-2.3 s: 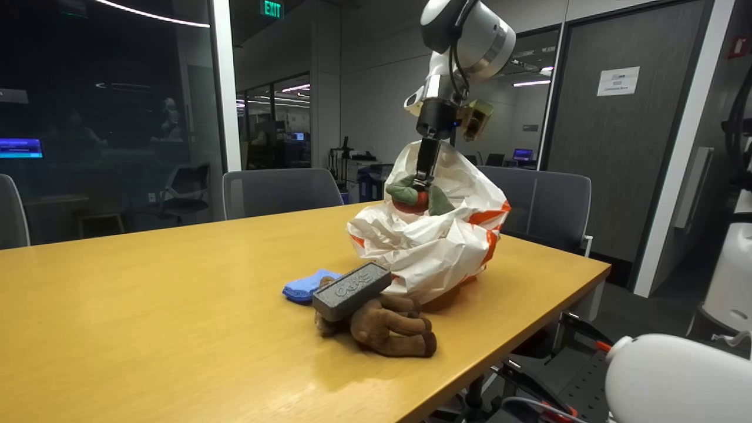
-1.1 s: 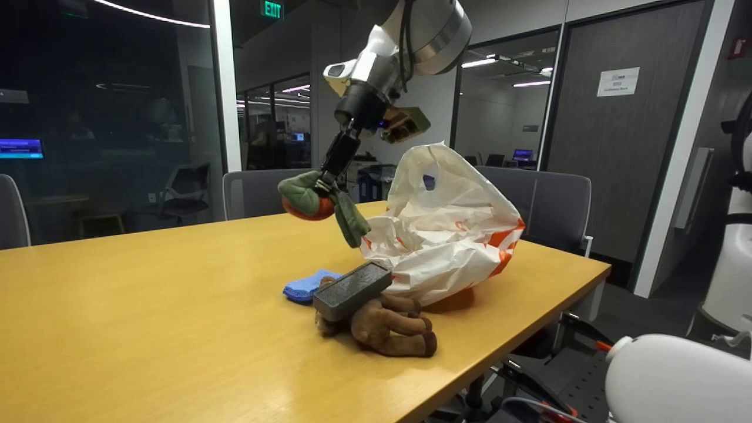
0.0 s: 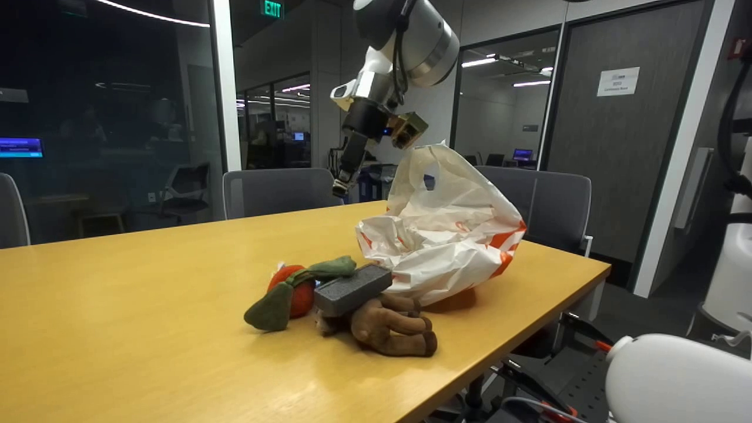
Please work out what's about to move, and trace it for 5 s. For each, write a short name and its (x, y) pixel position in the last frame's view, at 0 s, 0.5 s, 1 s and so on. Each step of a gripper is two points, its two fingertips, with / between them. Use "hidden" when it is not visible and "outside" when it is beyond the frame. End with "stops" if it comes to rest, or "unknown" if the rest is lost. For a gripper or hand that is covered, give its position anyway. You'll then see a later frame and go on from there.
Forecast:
white and orange plastic bag: (442, 230) (443, 231) (444, 233) (447, 235) (448, 236) (448, 236) (448, 236) (446, 237) (444, 239) (443, 245) (442, 245)
gripper: (338, 199)/(339, 197) (407, 163)/(401, 155) (465, 163)/(459, 158) (496, 139)/(494, 132) (524, 141)/(527, 124) (509, 151)/(515, 136) (535, 164)/(548, 138) (510, 206)/(528, 186) (493, 210)/(508, 195) (487, 226)/(501, 214) (448, 238)/(460, 244)

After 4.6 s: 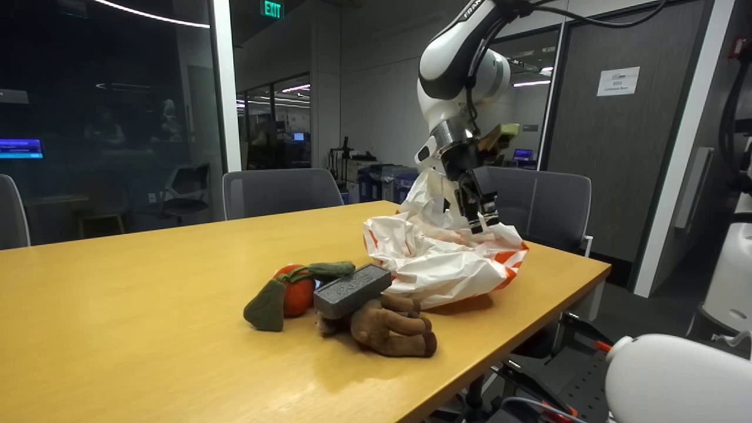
white and orange plastic bag: (443, 247) (441, 245) (442, 246) (446, 250) (440, 247) (428, 250) (421, 249) (418, 247) (416, 248) (421, 247) (430, 246)
gripper: (480, 232)/(495, 225) (442, 234)/(453, 243) (437, 233)/(448, 247) (447, 252)/(464, 264) (423, 242)/(445, 255) (401, 250)/(421, 267) (391, 247)/(415, 266) (385, 246)/(410, 265) (389, 253)/(411, 268) (402, 256)/(411, 260) (420, 248)/(422, 249)

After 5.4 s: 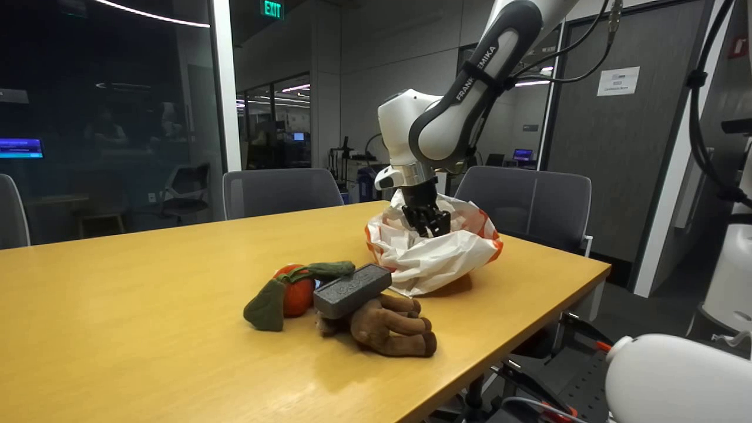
gripper: (426, 242)/(440, 247) (410, 232)/(434, 241) (406, 229)/(429, 239) (407, 229)/(430, 238) (395, 224)/(421, 234) (383, 232)/(411, 243) (390, 234)/(411, 240) (393, 234)/(415, 240) (391, 242)/(418, 248) (396, 240)/(409, 243) (396, 212)/(410, 213)

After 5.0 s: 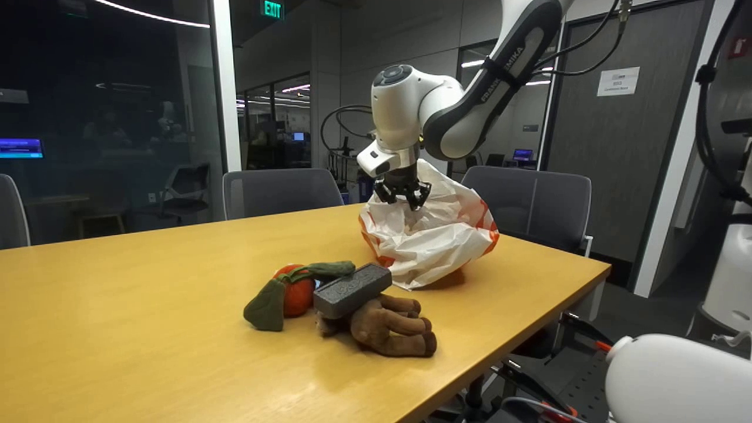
white and orange plastic bag: (427, 230) (422, 227) (418, 224) (414, 220) (414, 212) (411, 203) (403, 215) (393, 210) (388, 215) (378, 219) (362, 219)
small orange and yellow toy: hidden hidden hidden (388, 165) (387, 151) (385, 137) (381, 148) (361, 144) (362, 157) (363, 167) hidden
gripper: (396, 212)/(410, 213) (397, 228)/(412, 231) (386, 196)/(401, 200) (377, 168)/(393, 174) (379, 158)/(395, 163) (372, 140)/(387, 147) (370, 149)/(382, 161) (359, 134)/(369, 148) (357, 162)/(366, 177) (356, 164)/(372, 189) (374, 180)/(397, 210)

